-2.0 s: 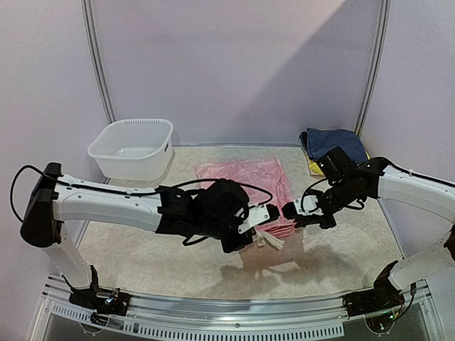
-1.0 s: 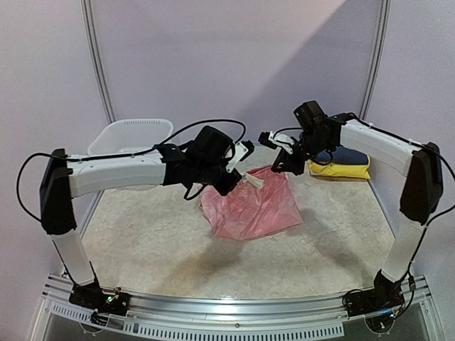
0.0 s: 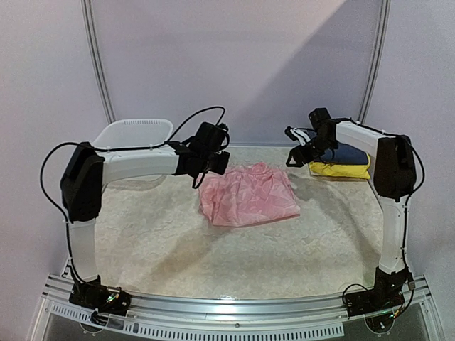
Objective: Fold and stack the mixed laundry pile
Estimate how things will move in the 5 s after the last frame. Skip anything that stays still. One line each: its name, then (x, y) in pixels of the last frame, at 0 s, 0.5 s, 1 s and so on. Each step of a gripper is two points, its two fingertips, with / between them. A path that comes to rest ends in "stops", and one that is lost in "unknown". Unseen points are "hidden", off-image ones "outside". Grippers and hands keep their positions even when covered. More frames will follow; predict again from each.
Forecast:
pink patterned shorts: (249, 196) (249, 196) (249, 196) (249, 196) (249, 196) (248, 196) (249, 194) (265, 179) (284, 161) (295, 148) (313, 136)
robot's left gripper: (212, 156)/(225, 160) (202, 182)/(227, 181) (198, 190)/(220, 184) (230, 173)/(247, 170) (234, 186)/(249, 183) (234, 189)/(247, 186) (232, 193)/(246, 190) (223, 192)/(239, 190) (219, 197)/(236, 197) (222, 199)/(239, 200) (226, 199)/(243, 200)
robot's right gripper: (286, 166)/(295, 161) (283, 179)/(293, 176) (281, 178)/(290, 176) (277, 170)/(291, 167) (275, 185)/(290, 186) (265, 183)/(277, 189) (266, 189)/(266, 189) (279, 161)/(280, 161) (298, 143)/(299, 143) (305, 128)/(306, 129) (331, 117)/(332, 118)

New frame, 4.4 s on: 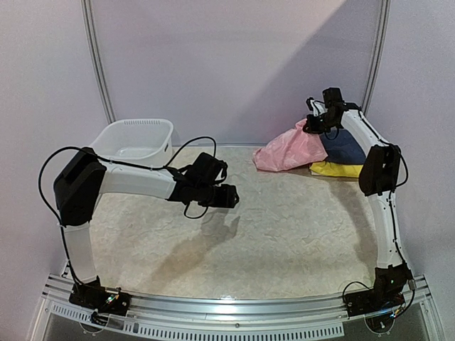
pink patterned shorts: (293, 150) (312, 136) (323, 136) (334, 136) (331, 141) (331, 141) (331, 141) (330, 140) (333, 143) (337, 147) (339, 149)
robot's left gripper: (221, 199)/(239, 200) (226, 199)/(243, 200) (228, 199)/(246, 200) (230, 203)/(247, 204) (231, 206)/(248, 207) (233, 208)/(250, 210) (232, 210)/(249, 213) (231, 212)/(248, 214) (231, 211)/(248, 213) (231, 211)/(248, 214) (219, 184)/(244, 193)
robot's right gripper: (304, 129)/(305, 129) (329, 117)/(330, 118) (342, 124)/(343, 125) (360, 129)/(361, 129) (352, 132)/(364, 131) (349, 140)/(356, 132) (356, 161)/(360, 150) (358, 162)/(360, 156) (374, 155)/(374, 153) (371, 174)/(373, 163) (353, 152)/(368, 137)

